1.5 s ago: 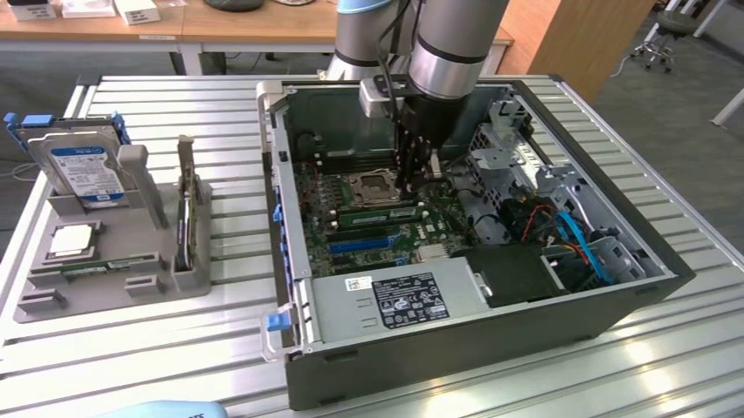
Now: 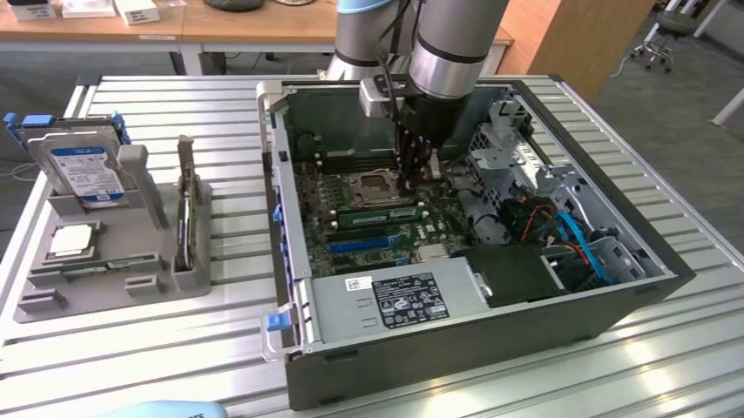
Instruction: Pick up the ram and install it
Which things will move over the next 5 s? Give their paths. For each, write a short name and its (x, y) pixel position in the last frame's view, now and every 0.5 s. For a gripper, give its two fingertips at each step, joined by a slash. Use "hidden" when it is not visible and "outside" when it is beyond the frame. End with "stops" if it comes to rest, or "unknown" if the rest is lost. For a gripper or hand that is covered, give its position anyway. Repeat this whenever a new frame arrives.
gripper: (402, 188)/(406, 197) (404, 192)/(404, 193) (404, 192)/(404, 193) (404, 192)/(404, 193) (404, 192)/(404, 193) (409, 192)/(409, 192) (414, 192)/(414, 192) stops

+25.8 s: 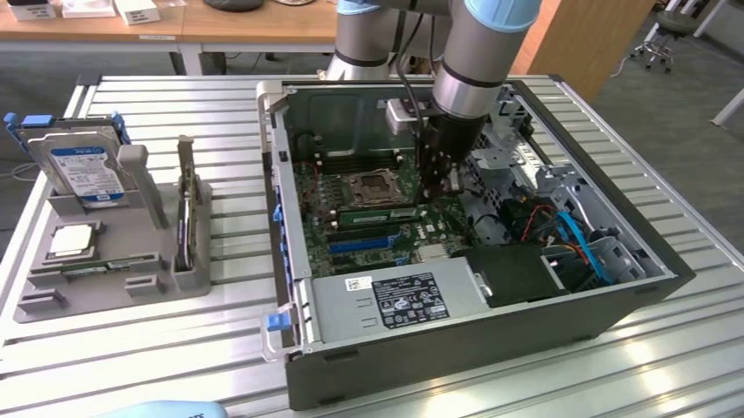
gripper: (423, 202)/(423, 202) (424, 199)/(424, 199) (424, 199)/(424, 199) (422, 199)/(422, 199) (418, 199)/(418, 199) (411, 200)/(412, 200) (405, 201)/(405, 201) (399, 201)/(399, 201) (393, 202)/(393, 202) (387, 202)/(387, 203) (382, 203)/(382, 203)

